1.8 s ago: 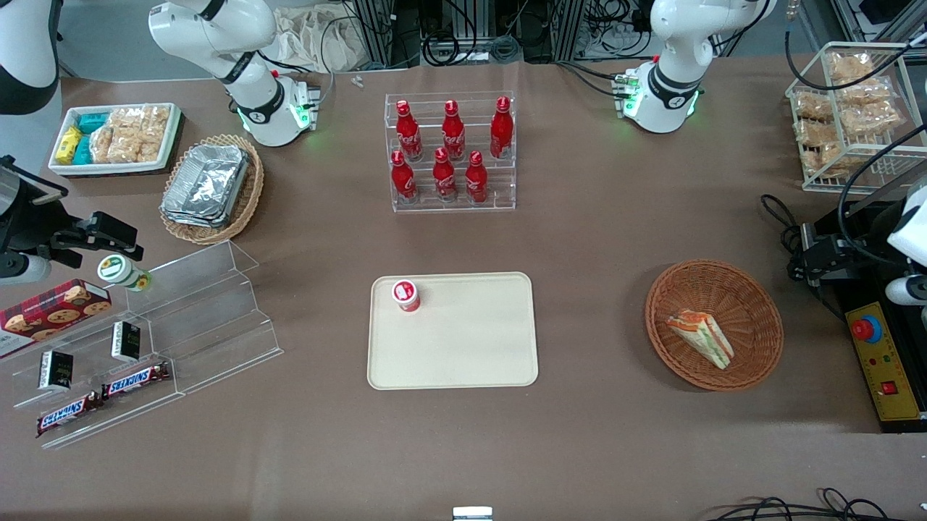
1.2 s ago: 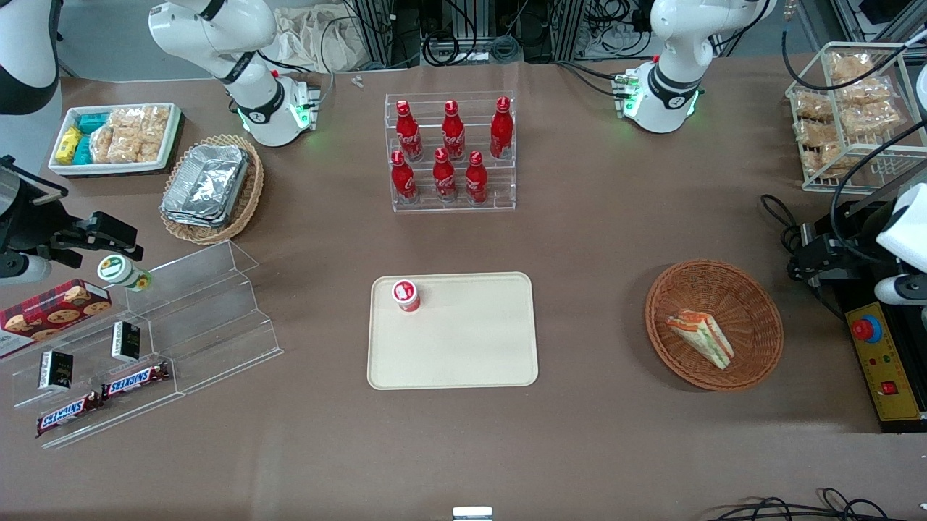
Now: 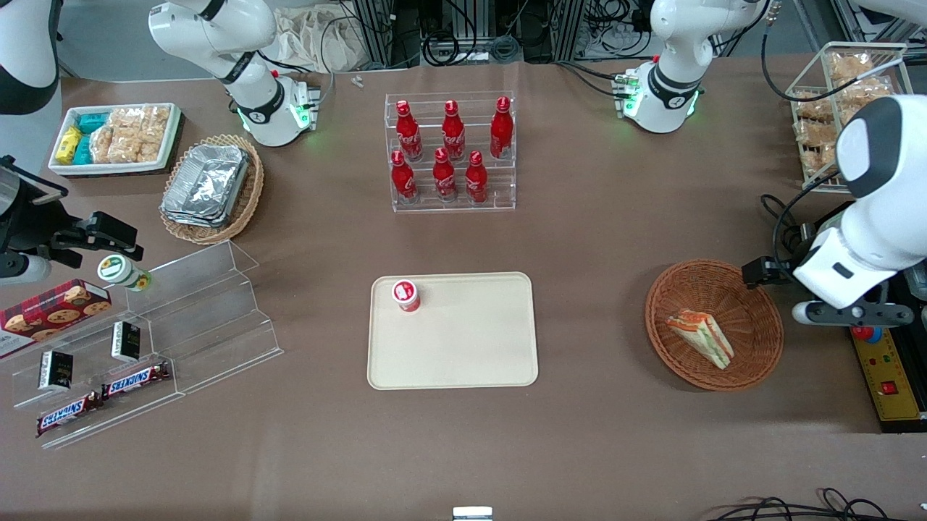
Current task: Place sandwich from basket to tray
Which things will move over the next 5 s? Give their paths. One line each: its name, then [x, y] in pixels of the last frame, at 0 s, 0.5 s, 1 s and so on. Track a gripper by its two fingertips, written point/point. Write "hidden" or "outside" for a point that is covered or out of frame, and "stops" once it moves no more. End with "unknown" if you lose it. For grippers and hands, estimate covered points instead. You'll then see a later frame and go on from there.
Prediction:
wrapped triangular sandwich: [701, 337] [701, 337] [701, 337] [701, 337] [701, 336] [702, 333] [706, 333] [735, 301] [726, 265] [666, 250] [598, 260]
gripper: [746, 286]/[801, 287] [723, 302]/[770, 297] [699, 314]/[737, 300] [696, 338]/[725, 314] [698, 341]/[725, 316] [696, 340]/[720, 317] [702, 336]/[710, 328] [737, 306]/[742, 301] [727, 264]/[734, 260] [663, 241]/[671, 240] [582, 246]/[590, 247]

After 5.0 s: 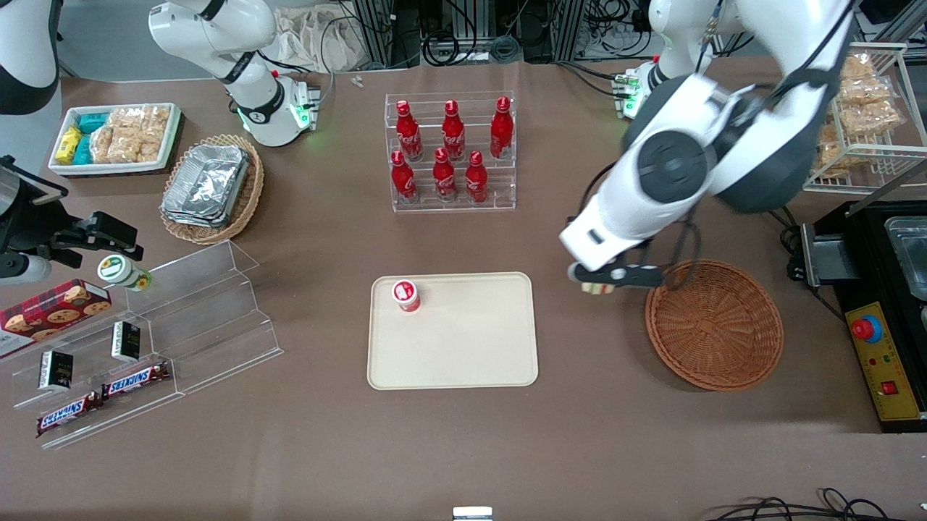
wrapped triangular sandwich: [598, 260] hidden [517, 321] stops
gripper: [588, 244]/[596, 244] [525, 285]/[532, 286] [514, 311]/[520, 312] [508, 315]/[524, 316] [502, 315]/[542, 316] [551, 305]/[598, 306] [620, 294]/[673, 296] [716, 272]/[776, 271] [739, 269]/[800, 266] [757, 268]/[818, 263] [778, 262]/[839, 259]

